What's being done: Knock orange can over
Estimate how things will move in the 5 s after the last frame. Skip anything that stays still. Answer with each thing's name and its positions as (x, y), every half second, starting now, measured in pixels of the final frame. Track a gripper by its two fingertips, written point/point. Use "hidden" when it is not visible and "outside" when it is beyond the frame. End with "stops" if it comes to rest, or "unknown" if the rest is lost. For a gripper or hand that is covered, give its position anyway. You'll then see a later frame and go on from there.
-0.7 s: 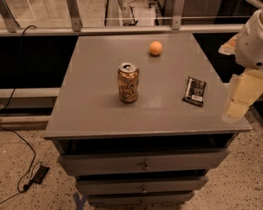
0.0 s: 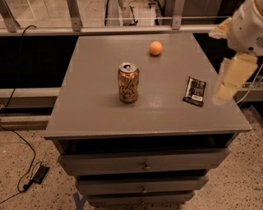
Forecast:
orange soda can: (128, 83) (128, 83) (128, 83) (128, 83) (128, 83) (128, 83) (128, 83) (128, 83) (130, 79) (132, 70) (128, 57)
robot gripper: (217, 103)/(210, 34) (196, 88)/(192, 26) (175, 73)/(173, 17) (159, 68)/(159, 18) (148, 84)/(150, 37) (136, 94)/(141, 52) (127, 91)/(133, 59) (119, 88)/(124, 67) (118, 82)/(122, 66) (121, 73)/(123, 57) (117, 65)/(118, 49)

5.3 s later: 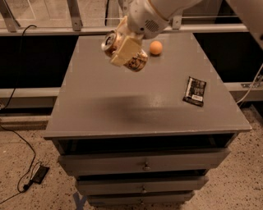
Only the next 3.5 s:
orange soda can: (125, 52) (101, 71) (95, 82) (93, 86) (90, 87) (87, 88) stops
robot gripper: (113, 63)/(113, 46) (96, 87)/(96, 66) (93, 98)/(91, 77) (94, 103)/(88, 79) (95, 106)/(85, 74) (97, 108)/(82, 70) (104, 106)/(85, 64) (115, 103)/(92, 56)

